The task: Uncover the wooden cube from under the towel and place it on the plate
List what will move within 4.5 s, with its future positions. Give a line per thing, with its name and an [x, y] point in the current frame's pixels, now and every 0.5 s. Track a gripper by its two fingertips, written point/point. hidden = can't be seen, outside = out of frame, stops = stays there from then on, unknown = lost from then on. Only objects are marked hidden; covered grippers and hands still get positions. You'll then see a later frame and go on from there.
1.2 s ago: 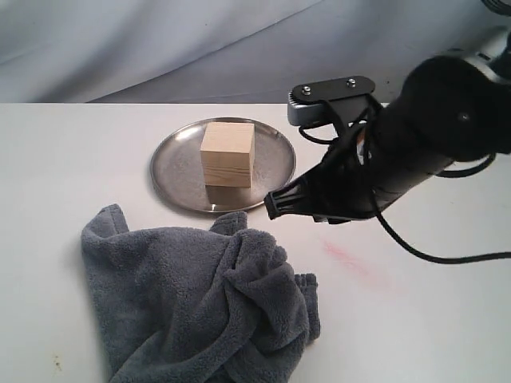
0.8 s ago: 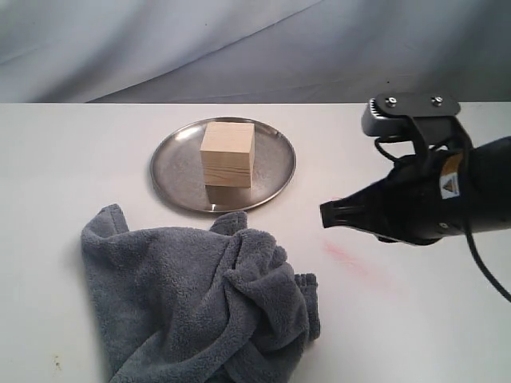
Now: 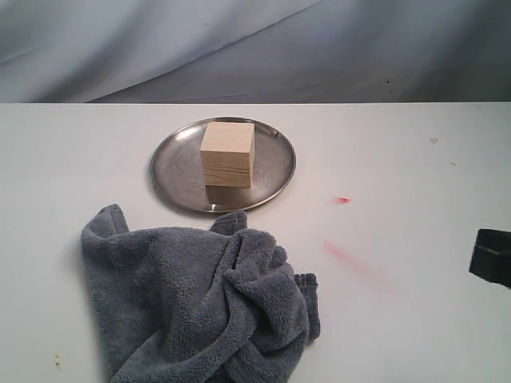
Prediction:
robot's right gripper: [487, 239]/[487, 239] outside outside outside outside stops

